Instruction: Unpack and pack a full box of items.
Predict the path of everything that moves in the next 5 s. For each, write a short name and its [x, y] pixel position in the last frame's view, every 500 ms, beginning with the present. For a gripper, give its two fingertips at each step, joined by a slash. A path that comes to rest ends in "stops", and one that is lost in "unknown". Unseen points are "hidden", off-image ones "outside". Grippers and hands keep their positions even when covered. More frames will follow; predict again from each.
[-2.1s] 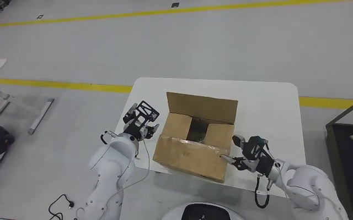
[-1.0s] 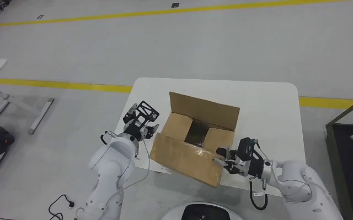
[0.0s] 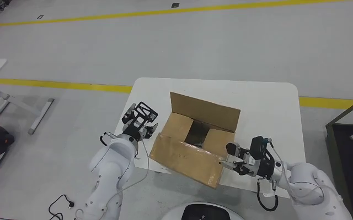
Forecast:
brown cardboard box: [196, 140] [196, 140] [195, 141] [196, 139] [199, 130] [197, 134] [197, 135] [197, 135] [197, 135] [197, 136] [197, 143]
green-handled adjustable wrench: [196, 154] [196, 154] [194, 155] [198, 153] [202, 147] [198, 151] stops
robot's left gripper: [130, 105]/[158, 127] [130, 105]/[158, 127] [130, 105]/[158, 127] [130, 105]/[158, 127] [130, 105]/[158, 127] [135, 107]/[161, 131] [148, 115]/[166, 145] [154, 120]/[167, 154] [156, 125]/[166, 159] [158, 130]/[165, 166] [151, 124]/[163, 158]
robot's right gripper: [219, 166]/[227, 146] [213, 172]/[220, 151] [208, 168]/[212, 157] [209, 161]/[210, 161] [226, 139]/[226, 139] [219, 151]/[220, 151] [218, 156]/[220, 151] [218, 163]/[223, 148] [233, 165]/[244, 135] [210, 151]/[210, 151] [202, 173]/[202, 172]

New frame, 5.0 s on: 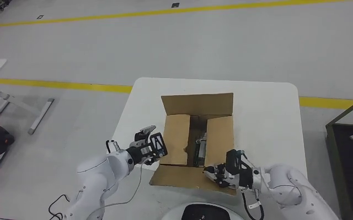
robot's left gripper: [151, 124]/[163, 158] [148, 120]/[165, 152] [149, 117]/[166, 149] [151, 114]/[171, 145] [153, 114]/[173, 146] [168, 118]/[188, 146] [174, 122]/[194, 150] [172, 125]/[193, 150] [166, 127]/[187, 148] [166, 128]/[177, 137] [175, 131]/[175, 131]
robot's right gripper: [202, 173]/[202, 172] [201, 178]/[201, 178] [204, 161]/[204, 161] [265, 131]/[266, 131] [265, 132]/[266, 132] [265, 135]/[266, 135] [263, 136]/[263, 136] [261, 136]/[262, 136] [263, 136]/[263, 135] [263, 135]/[264, 135] [267, 136]/[267, 136]

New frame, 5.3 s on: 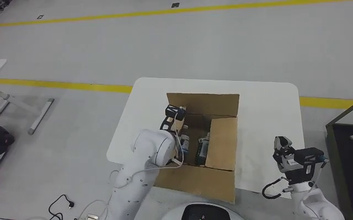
brown cardboard box: [199, 146] [208, 144] [209, 145] [217, 145] [216, 145] [215, 145] stops
clear water bottle with blue label: [184, 144] [190, 142] [196, 142] [201, 141] [207, 141] [203, 141] [198, 140] stops
green-handled adjustable wrench: [199, 151] [206, 150] [207, 150] [214, 149] stops
small white spray bottle: [205, 146] [213, 145] [214, 146] [222, 146] hidden hidden hidden hidden hidden hidden hidden
robot's left gripper: [178, 136]/[178, 136] [176, 131]/[176, 131] [176, 131]/[176, 131] [179, 126]/[179, 126] [174, 127]/[175, 127] [147, 126]/[175, 126] [140, 126]/[170, 130] [145, 126]/[176, 129] [165, 114]/[196, 126] [194, 135]/[221, 157] [194, 135]/[221, 156]
robot's right gripper: [274, 137]/[275, 136] [268, 137]/[268, 137] [265, 137]/[266, 137] [265, 138]/[265, 138] [265, 138]/[265, 138] [266, 137]/[267, 137] [266, 137]/[267, 137] [268, 138]/[269, 138] [272, 138]/[275, 138] [273, 142]/[273, 142] [256, 138]/[256, 138]

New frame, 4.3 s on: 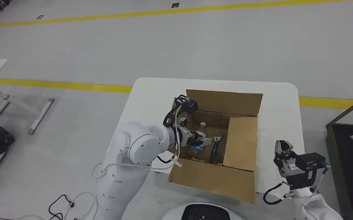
brown cardboard box: [216, 145] [216, 145] [205, 142] [205, 142] [205, 142] [205, 142] [207, 143] [212, 144] [214, 145] [206, 144] [209, 144]
clear water bottle with blue label: [198, 140] [198, 140] [191, 139] [190, 139] hidden [189, 139] [192, 140] [196, 141] [198, 142] [194, 141] [191, 141]
green-handled adjustable wrench: [215, 149] [215, 149] [207, 148] hidden [205, 147] [205, 147] [207, 148] [210, 149] [212, 150] [207, 149] [206, 149]
small white spray bottle: hidden hidden hidden hidden hidden [211, 145] [213, 145] [216, 147] [218, 148] [213, 146] [212, 145]
robot's left gripper: [184, 123]/[213, 142] [194, 135]/[221, 156] [194, 135]/[221, 156] [219, 145]/[245, 167] [220, 142]/[246, 157] [214, 136]/[240, 145] [213, 136]/[236, 139] [219, 139]/[239, 135] [226, 140]/[245, 134] [232, 138]/[249, 129] [248, 140]/[269, 135]
robot's right gripper: [274, 140]/[277, 140] [266, 141]/[267, 141] [243, 135]/[243, 135] [261, 136]/[261, 136] [284, 147]/[284, 147] [288, 150]/[288, 150] [286, 150]/[286, 150] [288, 153]/[288, 153] [270, 150]/[270, 150] [245, 141]/[245, 141] [280, 146]/[280, 146]

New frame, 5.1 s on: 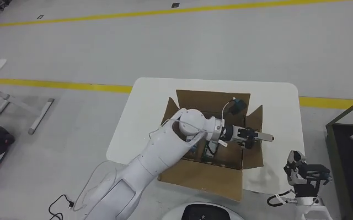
robot's left gripper: [252, 142]/[275, 138] [256, 144]/[286, 151] [247, 127]/[275, 131] [209, 127]/[235, 128] [192, 121]/[216, 117] [197, 125]/[223, 124] [190, 132]/[218, 140] [184, 130]/[212, 138] [177, 132]/[203, 143] [177, 134]/[203, 143] [179, 137]/[204, 146]
robot's right gripper: [289, 150]/[290, 150] [312, 158]/[312, 158] [315, 153]/[315, 153] [307, 140]/[311, 140] [266, 132]/[267, 132] [267, 143]/[268, 143] [270, 145]/[270, 145] [269, 145]/[270, 144] stops

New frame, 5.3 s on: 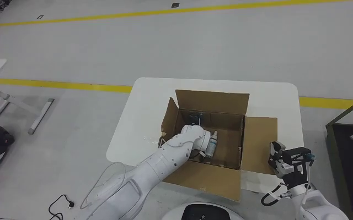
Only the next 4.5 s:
brown cardboard box: [213, 144] [213, 144] [212, 144] [213, 143] [213, 143] [217, 143] [222, 142] [227, 142] [229, 142] [232, 142]
clear water bottle with blue label: hidden hidden hidden hidden [200, 129] [191, 127] [177, 122] [163, 118] [150, 129] [137, 141]
green-handled adjustable wrench: [205, 149] [205, 149] [205, 149] [205, 148] [206, 148] [209, 147] [214, 147] [220, 147] stops
small white spray bottle: [212, 145] [212, 145] [212, 145] [212, 144] [213, 144] [216, 144] [221, 144] [227, 144] stops
robot's left gripper: [181, 137]/[200, 144] [186, 137]/[198, 141] [187, 138]/[200, 142] [189, 132]/[203, 137] [191, 130]/[206, 136] [191, 129]/[206, 135] [167, 117]/[183, 122] [155, 118]/[171, 123] [146, 120]/[162, 125] [128, 135]/[142, 142]
robot's right gripper: [268, 143]/[268, 143] [267, 143]/[283, 140] [255, 154]/[274, 147] [258, 145]/[262, 144] [261, 144]/[261, 144] [270, 142]/[270, 142] [278, 142]/[279, 142] [283, 142]/[283, 142] stops

